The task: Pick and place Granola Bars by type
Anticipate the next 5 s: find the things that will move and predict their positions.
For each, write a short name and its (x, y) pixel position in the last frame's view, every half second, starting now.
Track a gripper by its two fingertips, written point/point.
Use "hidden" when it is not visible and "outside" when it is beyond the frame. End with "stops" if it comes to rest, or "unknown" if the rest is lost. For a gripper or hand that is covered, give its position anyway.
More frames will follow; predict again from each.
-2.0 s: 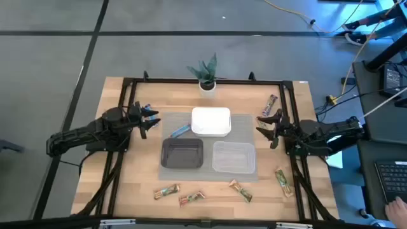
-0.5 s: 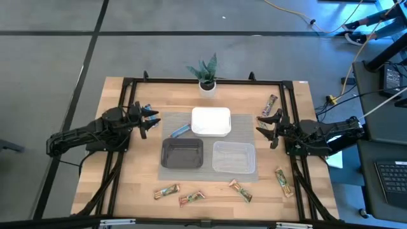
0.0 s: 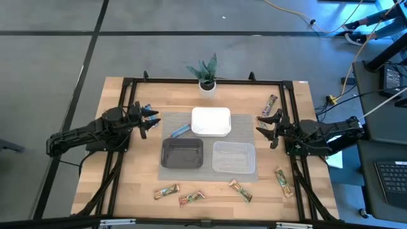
robot's right gripper: (256, 127)/(258, 119) (256, 126)/(259, 117) (256, 125)/(259, 117) (257, 124)/(259, 116) (257, 125)/(259, 117) (262, 111)/(266, 106) (263, 110)/(267, 105) (267, 110)/(274, 107) (267, 123)/(276, 121) (261, 124)/(269, 121) (261, 126)/(268, 122)

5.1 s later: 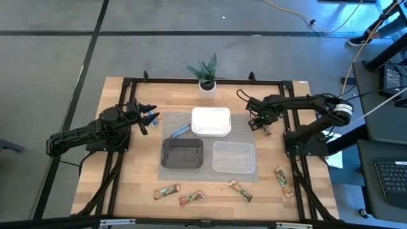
red and green granola bar: (263, 126) (263, 126) (263, 126) (263, 127) (250, 111) (226, 112) (212, 113) hidden hidden hidden (205, 123)
robot's right gripper: (260, 126)/(268, 123) (260, 127)/(267, 122) (260, 127)/(264, 125) (261, 126)/(264, 125) (245, 112)/(247, 110) (215, 103)/(217, 100) (208, 119)/(209, 116) (209, 122)/(210, 119) (208, 123)/(210, 118) (220, 122)/(223, 115) (247, 142)/(253, 137)

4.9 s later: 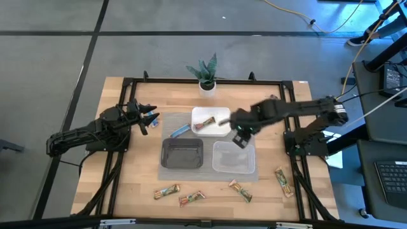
green and yellow granola bar: (284, 182) (284, 182) (284, 182) hidden hidden hidden (281, 183) hidden (258, 163) hidden hidden
robot's right gripper: (242, 136)/(247, 130) (265, 165)/(272, 161) (278, 174)/(285, 171) (277, 179)/(284, 175) (278, 180)/(284, 176) (277, 180)/(283, 176) (278, 179)/(281, 178) (273, 186)/(276, 183) (243, 148)/(246, 145) (228, 149)/(230, 145) (231, 154)/(232, 151)

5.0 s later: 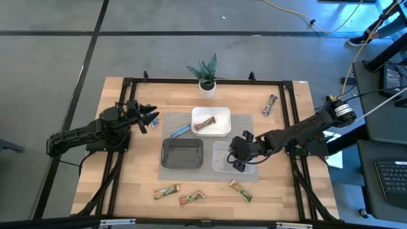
robot's left gripper: (158, 108)/(160, 113) (158, 108)/(160, 113) (157, 102)/(160, 107) (160, 90)/(164, 95) (152, 94)/(159, 95) (151, 109)/(158, 108) (147, 116)/(154, 115) (147, 118)/(154, 118) (151, 119)/(155, 119) (152, 117)/(156, 118) (158, 110)/(162, 110)
robot's right gripper: (231, 154)/(232, 151) (230, 156)/(232, 151) (233, 146)/(236, 139) (250, 128)/(254, 123) (248, 122)/(253, 118) (248, 121)/(253, 115) (249, 123)/(252, 117) stops

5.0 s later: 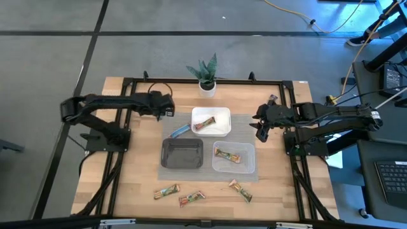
blue granola bar: hidden (193, 116) (193, 131) (189, 144) (184, 155) stops
robot's left gripper: (160, 109)/(164, 109) (196, 118)/(196, 122) (189, 137)/(189, 141) (183, 144)/(183, 148) (184, 153)/(185, 157) (185, 154)/(185, 158) (185, 153)/(185, 159) (182, 136)/(183, 143) (178, 118)/(181, 124) (182, 120)/(185, 126) (182, 125)/(185, 130)
robot's right gripper: (250, 124)/(253, 118) (250, 125)/(253, 117) (249, 121)/(253, 114) (247, 113)/(251, 106) (247, 113)/(251, 106) (247, 113)/(251, 106) (247, 113)/(251, 106) (247, 113)/(251, 106) (247, 113)/(251, 107) (245, 114)/(250, 108) (244, 115)/(249, 109)

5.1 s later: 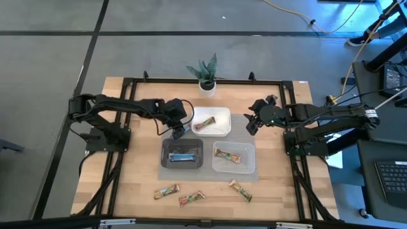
robot's left gripper: (183, 125)/(185, 130) (185, 130)/(187, 136) (185, 129)/(187, 134) (184, 126)/(186, 131) (183, 125)/(185, 131) (180, 127)/(182, 133) (180, 128)/(183, 133) (178, 129)/(179, 134) (178, 130)/(179, 133) (179, 129)/(180, 132) (178, 120)/(179, 123)

